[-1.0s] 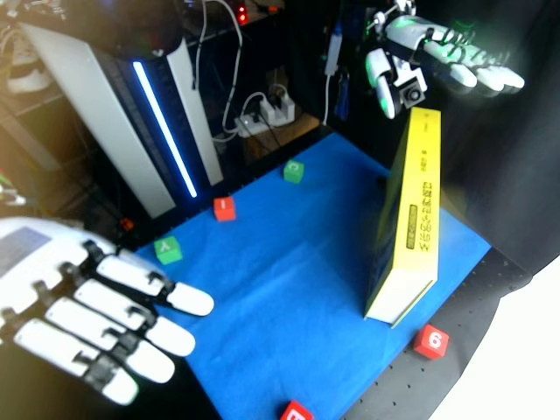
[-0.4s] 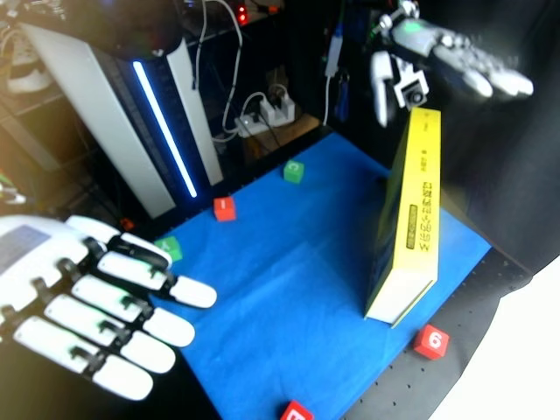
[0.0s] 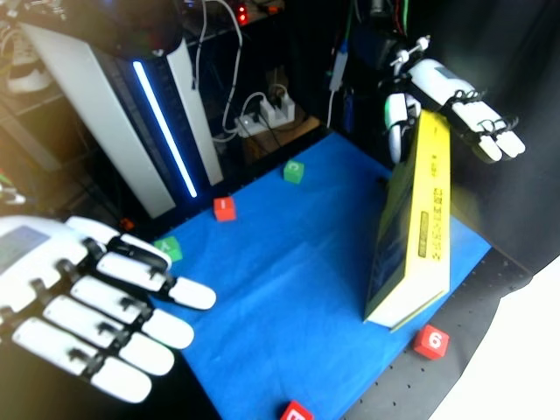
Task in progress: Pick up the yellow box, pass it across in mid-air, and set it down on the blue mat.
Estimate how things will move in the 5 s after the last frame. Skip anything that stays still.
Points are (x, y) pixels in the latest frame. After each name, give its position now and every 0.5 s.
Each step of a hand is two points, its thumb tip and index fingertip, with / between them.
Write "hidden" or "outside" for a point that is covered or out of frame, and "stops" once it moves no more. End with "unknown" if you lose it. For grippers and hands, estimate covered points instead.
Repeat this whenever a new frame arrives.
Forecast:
yellow book-like box: (411, 227) (409, 234) (399, 222) (355, 197) (315, 204) (274, 225) (274, 221) (277, 208) (282, 206) (288, 216) (283, 247)
left robot hand: (170, 264)/(214, 300) (172, 261)/(216, 296) (169, 267)/(212, 304) (172, 246)/(220, 253) (180, 214)/(231, 208) (192, 216)/(255, 196) (209, 243)/(277, 229) (217, 251)/(273, 267) (220, 250)/(262, 272) (220, 255)/(262, 278) (205, 272)/(248, 303)
right robot hand: (396, 161)/(499, 158) (388, 168)/(442, 171) (380, 160)/(430, 158) (360, 130)/(402, 129) (339, 135)/(375, 138) (311, 155)/(341, 170) (305, 150)/(331, 165) (305, 135)/(325, 147) (306, 132)/(324, 142) (311, 131)/(351, 135) (325, 124)/(421, 103)

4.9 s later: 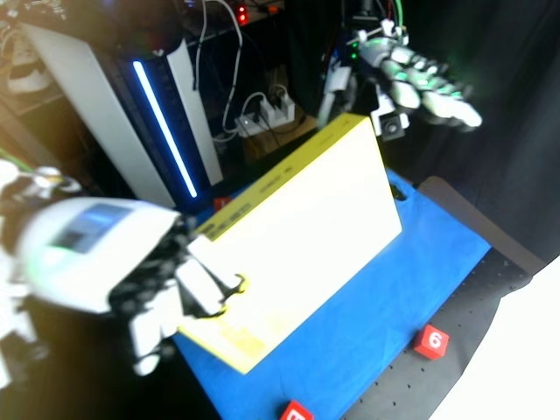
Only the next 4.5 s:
yellow book-like box: (284, 242) (276, 268) (267, 293) (266, 305) (266, 306) (265, 309) (271, 324) (270, 328) (267, 326) (265, 325)
left robot hand: (206, 267)/(248, 297) (203, 291)/(249, 326) (200, 315)/(251, 355) (201, 311)/(299, 371) (206, 307)/(301, 372) (201, 308)/(295, 374) (202, 311)/(289, 365) (205, 310)/(284, 365) (211, 284)/(285, 325) (213, 254)/(275, 239)
right robot hand: (321, 125)/(416, 105) (341, 122)/(443, 97) (361, 119)/(470, 89) (367, 111)/(474, 87) (367, 113)/(474, 90) (370, 112)/(474, 87) (370, 114)/(475, 90) (369, 114)/(474, 92) (370, 113)/(472, 88) (372, 107)/(473, 73)

